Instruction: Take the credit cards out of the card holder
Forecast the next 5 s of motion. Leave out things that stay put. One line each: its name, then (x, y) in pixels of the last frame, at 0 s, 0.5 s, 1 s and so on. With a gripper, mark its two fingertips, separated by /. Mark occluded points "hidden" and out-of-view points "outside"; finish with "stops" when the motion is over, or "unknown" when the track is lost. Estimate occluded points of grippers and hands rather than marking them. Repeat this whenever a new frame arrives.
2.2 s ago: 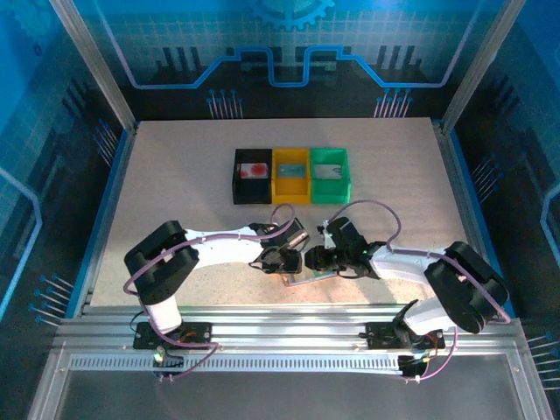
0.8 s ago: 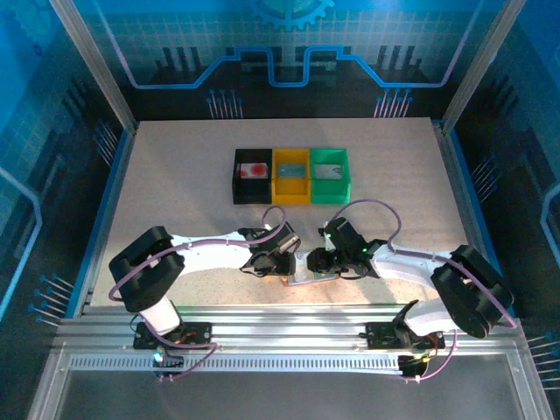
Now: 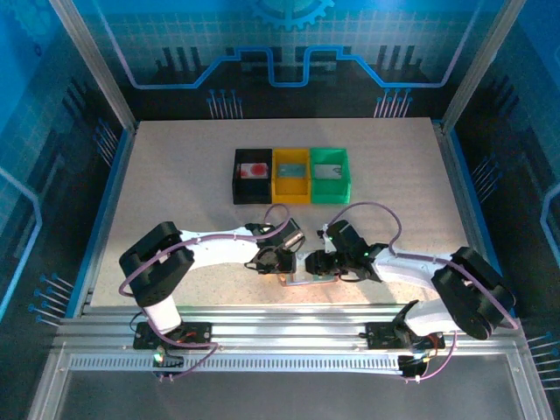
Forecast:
white credit card: (298, 268) (299, 268) (299, 267) (300, 266) (300, 266) (302, 264) (306, 261) (311, 256) (311, 253) (310, 251) (307, 249)
robot's left gripper: (272, 270)/(288, 270) (273, 270)/(289, 270) (273, 270)/(289, 270) (273, 270)/(289, 270) (272, 270)/(288, 270) (272, 270)/(288, 270) (272, 270)/(289, 270) (272, 264)/(289, 263) (273, 256)/(289, 255) (284, 251)/(297, 248) (295, 251)/(304, 248)
robot's right gripper: (307, 266)/(312, 266) (305, 265)/(310, 265) (303, 263)/(307, 263) (303, 263)/(305, 263) (305, 263)/(305, 263) (311, 260)/(311, 260) (314, 259)/(314, 259) (320, 255)/(320, 255) (322, 251)/(322, 251) (318, 249)/(318, 249) (315, 246)/(315, 246)

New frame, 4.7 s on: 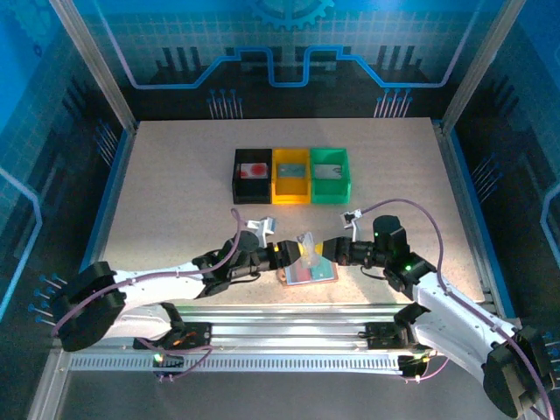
white credit card: (309, 249) (305, 249) (304, 249) (302, 256) (301, 262) (295, 273) (289, 282) (291, 275) (307, 239) (323, 203) (331, 176)
robot's left gripper: (290, 251)/(302, 248) (298, 249)/(307, 247) (300, 249)/(305, 247) (302, 248)/(303, 248) (302, 259)/(302, 259) (290, 272)/(290, 272) (293, 277)/(293, 277) (291, 276)/(291, 276) (284, 248)/(293, 256) (239, 210)/(265, 225) (213, 195)/(245, 205)
robot's right gripper: (316, 247)/(316, 247) (313, 247)/(313, 247) (314, 247)/(314, 247) (315, 249)/(315, 249) (316, 250)/(321, 249) (308, 259)/(313, 255) (299, 270)/(301, 265) (295, 269)/(295, 267) (297, 263)/(297, 263) (325, 199)/(325, 199) (341, 164)/(341, 164)

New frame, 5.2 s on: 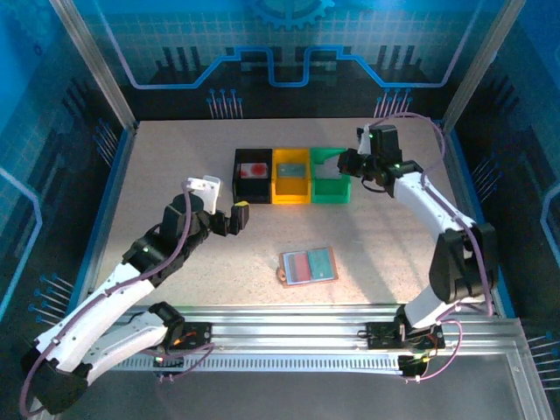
robot's left gripper: (210, 194)/(243, 203) (212, 195)/(245, 204) (214, 196)/(246, 206) (215, 197)/(247, 207) (215, 198)/(248, 207) (216, 198)/(248, 207) (216, 198)/(248, 207) (216, 198)/(248, 208) (219, 201)/(250, 210) (244, 214)/(275, 221) (251, 258)/(281, 256)
robot's right gripper: (340, 161)/(340, 161) (331, 161)/(331, 161) (328, 160)/(328, 160) (328, 160)/(328, 160) (327, 160)/(327, 160) (326, 158)/(329, 159) (328, 157)/(332, 160) (333, 150)/(340, 153) (336, 144)/(346, 148) (322, 204)/(330, 204) (318, 250)/(325, 249)

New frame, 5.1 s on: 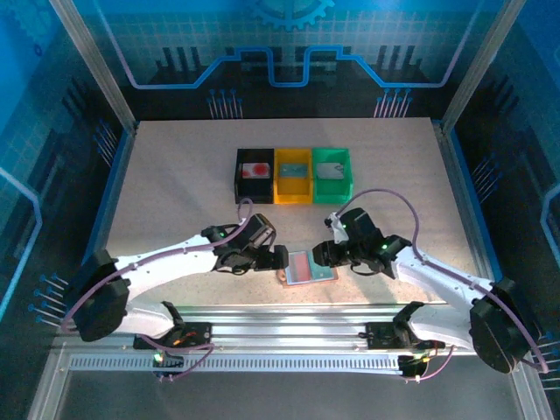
robot's left gripper: (251, 263)/(282, 261) (251, 269)/(282, 267) (253, 272)/(284, 272) (253, 272)/(284, 272) (253, 273)/(283, 273) (252, 275)/(283, 275) (253, 273)/(284, 273) (266, 266)/(297, 265) (285, 262)/(314, 259) (301, 266)/(326, 261) (307, 267)/(328, 262)
robot's right gripper: (314, 255)/(321, 254) (306, 268)/(314, 266) (306, 271)/(313, 270) (304, 266)/(311, 265) (304, 265)/(310, 264) (302, 265)/(307, 265) (307, 256)/(312, 256) (326, 253)/(329, 253) (327, 258)/(329, 258) stops

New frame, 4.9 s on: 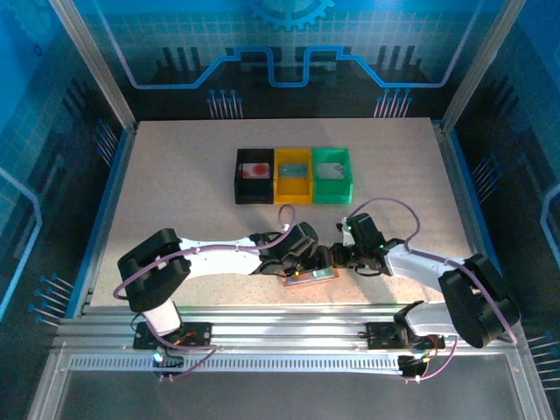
robot's left gripper: (306, 267)/(327, 262) (303, 268)/(321, 262) (303, 267)/(316, 262) (305, 264)/(315, 261) stops

